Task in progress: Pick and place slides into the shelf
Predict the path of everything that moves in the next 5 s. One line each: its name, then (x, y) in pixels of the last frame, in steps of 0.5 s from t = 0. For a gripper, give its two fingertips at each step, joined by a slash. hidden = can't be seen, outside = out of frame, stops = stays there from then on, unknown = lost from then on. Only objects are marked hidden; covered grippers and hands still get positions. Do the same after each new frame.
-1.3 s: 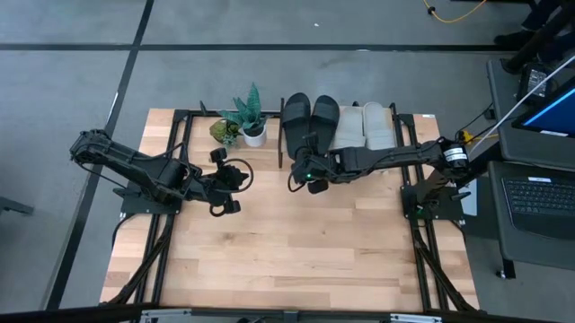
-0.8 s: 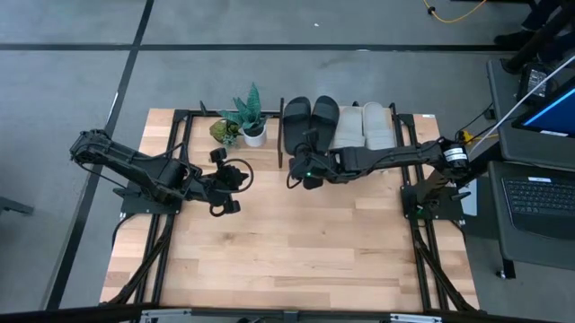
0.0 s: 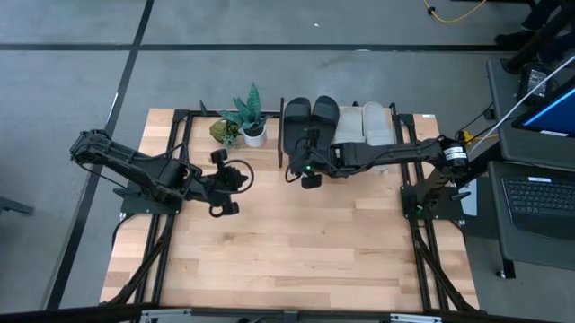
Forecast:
robot's left gripper: (247, 178)/(247, 178) (248, 178)/(248, 178) (248, 179)/(248, 179) (247, 178)/(247, 178) (250, 190)/(250, 190) (233, 176)/(233, 176) stops
robot's right gripper: (297, 151)/(297, 151) (296, 153)/(297, 149) (296, 155)/(296, 149) (306, 166)/(306, 166) (304, 188)/(304, 188) (317, 184)/(317, 184) (323, 182)/(323, 181) (340, 174)/(340, 174) (341, 178)/(341, 177) stops

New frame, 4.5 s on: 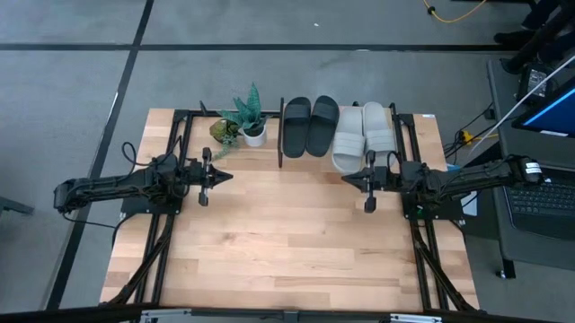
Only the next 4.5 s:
robot's right gripper: (341, 178)/(341, 177) (342, 178)/(342, 178) (358, 185)/(357, 184) (363, 184)/(363, 184) (364, 190)/(364, 189) stops

